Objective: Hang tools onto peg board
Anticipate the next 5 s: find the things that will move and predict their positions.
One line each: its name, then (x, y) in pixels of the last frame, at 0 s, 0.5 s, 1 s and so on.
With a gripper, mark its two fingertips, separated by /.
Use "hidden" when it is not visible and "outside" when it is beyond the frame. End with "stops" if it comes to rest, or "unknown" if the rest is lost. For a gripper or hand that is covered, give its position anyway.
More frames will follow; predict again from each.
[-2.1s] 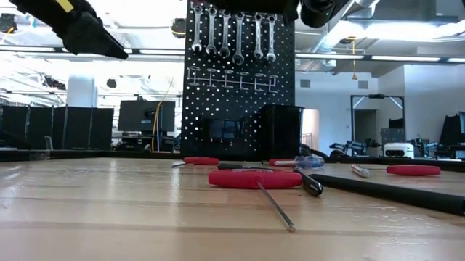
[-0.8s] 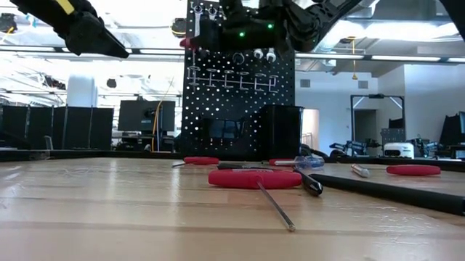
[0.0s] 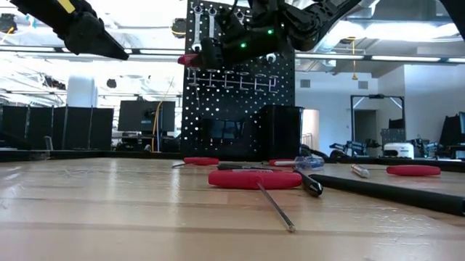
red T-handle hex key: (197, 162) (197, 162) (197, 162) (197, 162) (197, 162) (197, 162) (197, 162) (197, 162) (197, 162) (209, 163) (191, 123)
left gripper: (126, 59)/(129, 56) (137, 97)/(139, 94) (167, 105)/(169, 102) (183, 115)/(185, 112) (177, 127)/(180, 124) (172, 140)/(175, 137) (151, 138)/(154, 136) (184, 140)/(187, 136) (202, 167)/(186, 160) (206, 167)/(201, 164) (188, 128)/(187, 124)
right gripper: (191, 62)/(195, 59) (209, 18)/(214, 16) (256, 29)/(257, 26) (285, 45)/(284, 42) (289, 70)/(287, 66) (293, 95)/(291, 91) (291, 108)/(288, 103) (259, 106)/(255, 100) (267, 116)/(264, 109) (267, 116)/(264, 109) (236, 91)/(230, 80)

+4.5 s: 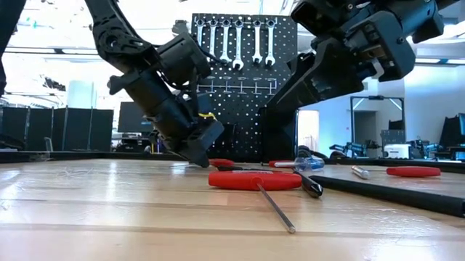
red T-handle hex key: (209, 163) (191, 123) (180, 89) (191, 81) (197, 78) (198, 73) (198, 72) (195, 71) (193, 70) (212, 45) (221, 37)
left gripper: (206, 167)/(201, 164) (188, 128)/(187, 124) (176, 95)/(178, 91) (189, 86)/(191, 82) (195, 81)/(197, 78) (195, 76)/(197, 73) (195, 75)/(196, 72) (195, 75)/(196, 71) (195, 75)/(196, 71) (189, 100)/(190, 96) (186, 115)/(187, 111)
right gripper: (267, 116)/(264, 109) (236, 91)/(230, 80) (210, 69)/(203, 55) (209, 65)/(202, 50) (208, 68)/(201, 54) (204, 59)/(202, 54) (219, 42)/(214, 30) (210, 52)/(206, 44) (201, 62)/(198, 57) (214, 38)/(214, 33) (219, 31)/(222, 26)

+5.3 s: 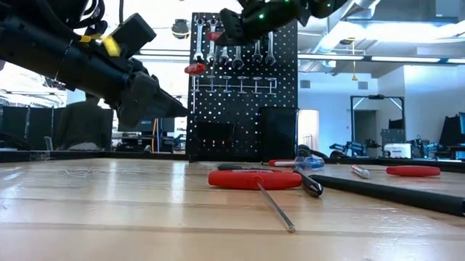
red T-handle hex key: (216, 48) (216, 54) (216, 59) (215, 61) (214, 63) (211, 78) stops
red T-handle hex key: (258, 185) (258, 185) (258, 185) (258, 185) (258, 185) (258, 185) (258, 185) (258, 185) (243, 171) (215, 172) (182, 190)
left gripper: (186, 115)/(187, 111) (186, 114)/(188, 110) (187, 114)/(188, 110) (188, 114)/(189, 110) (188, 114)/(190, 110) (188, 115)/(190, 111) (189, 115)/(191, 111) (192, 117)/(193, 112) (198, 119)/(199, 114) (199, 120)/(200, 115) (192, 120)/(194, 115)
right gripper: (216, 42)/(219, 37) (217, 49)/(221, 44) (218, 54)/(221, 49) (218, 56)/(221, 51) (217, 58)/(220, 54) (212, 64)/(223, 63) (219, 37)/(230, 41) (254, 56)/(265, 59) (261, 119)/(251, 113) (260, 172)/(229, 158) (234, 195)/(206, 175)

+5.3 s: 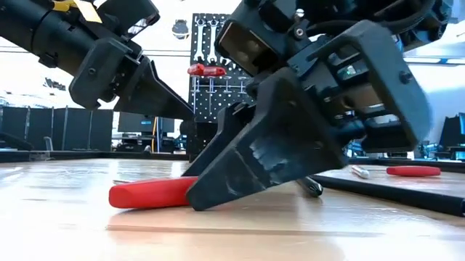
red T-handle hex key: (168, 191) (171, 177) (174, 164) (171, 151) (176, 133) (215, 90) (209, 19) (204, 5) (216, 3) (236, 17) (228, 39)
left gripper: (192, 120)/(194, 115) (175, 130)/(190, 124) (158, 140)/(187, 133) (159, 160)/(183, 147) (164, 171)/(175, 164) (182, 148)/(189, 141) (190, 80)/(193, 73) (186, 70)/(189, 62) (180, 88)/(183, 82) (162, 109)/(167, 105) (160, 114)/(164, 109)
right gripper: (194, 204)/(182, 181) (196, 188)/(188, 169) (199, 172)/(193, 158) (197, 156)/(193, 144) (202, 133)/(199, 123) (233, 83)/(231, 74) (218, 29)/(216, 16) (216, 9)/(209, 0) (233, 0)/(231, 0) (234, 7)/(237, 5) (224, 31)/(229, 27)

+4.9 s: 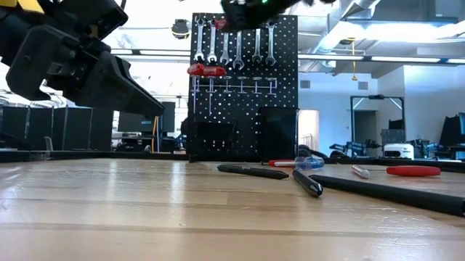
red T-handle hex key: (227, 38) (229, 45) (230, 52) (231, 58) (227, 81) stops
red T-handle hex key: (408, 170) (408, 170) (408, 170) (408, 170) (408, 170) (408, 170) (408, 170) (408, 170) (426, 175) (448, 182) (462, 186)
left gripper: (160, 114)/(164, 109) (160, 114)/(164, 109) (160, 114)/(164, 109) (160, 114)/(164, 109) (160, 115)/(164, 110) (158, 118)/(162, 113) (159, 119)/(163, 113) (159, 119)/(163, 114) (166, 103)/(170, 97) (175, 83)/(179, 77) (182, 75)/(186, 68)
right gripper: (224, 30)/(229, 25) (225, 37)/(231, 33) (227, 44)/(232, 40) (228, 51)/(234, 47) (233, 54)/(246, 55) (249, 61)/(257, 60) (317, 112)/(323, 114) (379, 143)/(395, 144) (390, 140)/(401, 138) (390, 129)/(391, 125) (412, 123)/(408, 114)

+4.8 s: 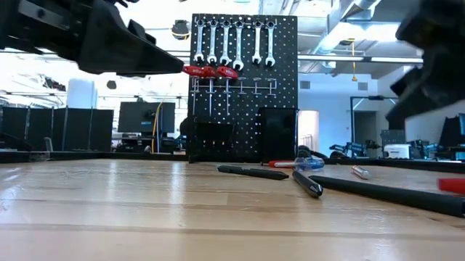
red T-handle hex key: (461, 186) (463, 187) hidden (365, 71) hidden hidden hidden hidden (238, 1) stops
left gripper: (180, 71)/(184, 65) (185, 80)/(188, 74) (188, 85)/(191, 79) (200, 74)/(187, 77) (266, 22)/(245, 23) (324, 1)/(300, 1) (305, 7)/(284, 5) (268, 15)/(254, 12) (232, 24)/(223, 19) (220, 31)/(214, 20) (222, 31)/(215, 20)
right gripper: (390, 123)/(386, 117) (444, 123)/(440, 111) (464, 145)/(464, 133) (399, 108)/(400, 93) outside outside outside outside (283, 33)/(289, 13) (268, 4)/(269, 0) (244, 4)/(245, 0)

